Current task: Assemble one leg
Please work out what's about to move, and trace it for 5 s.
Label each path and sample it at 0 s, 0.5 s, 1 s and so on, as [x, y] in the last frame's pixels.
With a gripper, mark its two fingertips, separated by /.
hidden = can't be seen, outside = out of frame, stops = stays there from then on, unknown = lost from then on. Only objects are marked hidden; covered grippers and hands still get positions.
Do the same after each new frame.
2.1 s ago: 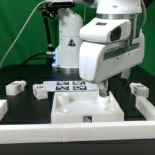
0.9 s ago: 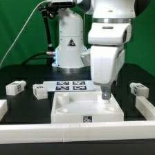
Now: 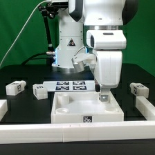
white square tabletop: [86, 108] [86, 108] [86, 108] [86, 108] [84, 109] [85, 110] [85, 109] [100, 110] [111, 112] [113, 112] [113, 112]
gripper: [103, 100]/[99, 92] [102, 99]/[98, 91] [92, 95]/[90, 88] [91, 103]/[89, 95] [91, 102]/[90, 99] [91, 101]/[90, 100] [91, 101]/[90, 100] [104, 102]/[103, 101] [114, 103]/[114, 102] [115, 106]/[112, 99] [116, 107]/[111, 98]

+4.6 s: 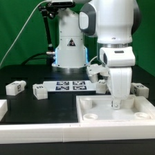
gripper: [116, 107]/[111, 99] [116, 107]/[111, 98] [119, 90]/[116, 84] [116, 90]/[120, 84] [117, 89]/[135, 85] [128, 87]/[150, 84] [126, 86]/[148, 84] [128, 85]/[149, 83] [127, 86]/[147, 85] [130, 90]/[150, 89] [132, 93]/[151, 92]

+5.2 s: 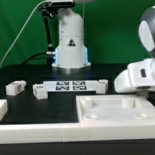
white table leg with tags: [140, 90] [139, 90] [136, 86] [133, 82] [130, 78] [132, 77] [135, 76] [138, 78] [141, 81] [141, 86] [141, 92]
gripper: [134, 93]/[149, 92] [137, 92]/[146, 92] [129, 81]/[138, 80] [128, 75]/[138, 74] [128, 76]/[139, 75] [133, 73]/[144, 71] [134, 71]/[145, 69] [133, 69]/[144, 67] [139, 71]/[150, 70] [135, 77]/[146, 76] [137, 82]/[148, 81]

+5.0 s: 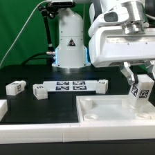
white square tabletop: [114, 112] [114, 112] [114, 112] [112, 111] [109, 110] stops
white table leg with tags: [141, 92] [142, 86] [145, 93] [146, 96] [142, 97] [139, 97] [138, 97] [138, 97] [138, 97] [138, 97] [140, 96]
gripper: [137, 82]/[148, 81] [138, 77]/[150, 76] [141, 83]/[152, 82] [142, 86]/[153, 85] [134, 87]/[145, 86] [131, 88]/[144, 87] [125, 90]/[149, 87] [123, 85]/[148, 83] [125, 88]/[149, 84] [128, 86]/[152, 80] [135, 85]/[146, 82]

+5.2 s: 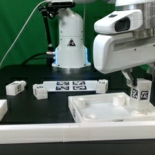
white square tabletop: [108, 110] [110, 109] [111, 109] [112, 109] [112, 109] [112, 109] [112, 109] [112, 109] [112, 109] [112, 109] [113, 110]
gripper: [135, 85]/[146, 82] [135, 84]/[149, 83] [137, 84]/[150, 84] [139, 83]/[151, 84] [129, 85]/outside [127, 88]/outside [126, 91]/[150, 85] [133, 89]/[144, 86] [132, 88]/[145, 87] [136, 87]/[146, 89] [136, 87]/[147, 89]

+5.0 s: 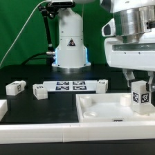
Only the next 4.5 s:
gripper: [136, 87]/[147, 89] [132, 87]/outside [128, 90]/outside [126, 92]/[152, 88] [134, 91]/[146, 89] [135, 90]/[147, 91] [137, 90]/[145, 91] [133, 90]/outside [130, 91]/outside [130, 92]/outside

